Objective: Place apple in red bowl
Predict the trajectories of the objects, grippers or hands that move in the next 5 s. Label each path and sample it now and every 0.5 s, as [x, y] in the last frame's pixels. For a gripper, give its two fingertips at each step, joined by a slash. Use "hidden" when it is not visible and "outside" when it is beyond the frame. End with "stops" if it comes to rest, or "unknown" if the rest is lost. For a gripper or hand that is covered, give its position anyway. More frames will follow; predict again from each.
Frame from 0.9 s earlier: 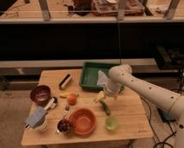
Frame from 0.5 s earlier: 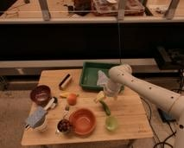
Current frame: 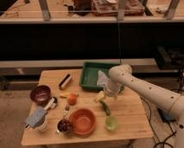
red apple: [72, 99] [72, 99] [72, 99] [72, 99] [72, 99] [72, 99] [72, 99] [72, 99] [72, 99] [71, 100] [75, 98]
robot's right gripper: [113, 100]/[97, 102] [113, 100]/[97, 102] [113, 100]/[97, 102] [112, 97]/[95, 100] [103, 91]/[86, 94] [103, 92]/[85, 93] [89, 91]/[70, 89] [79, 92]/[61, 92] [79, 97]/[61, 96] [77, 100]/[62, 99] [74, 100]/[70, 100]

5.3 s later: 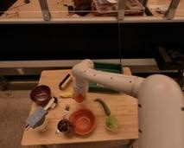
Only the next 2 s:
red apple: [79, 97] [88, 104] [84, 114] [78, 121] [83, 121]
robot's right gripper: [81, 99]/[75, 98] [92, 104]/[86, 104] [85, 112]/[75, 113] [84, 119]/[65, 123] [90, 119]/[71, 120]

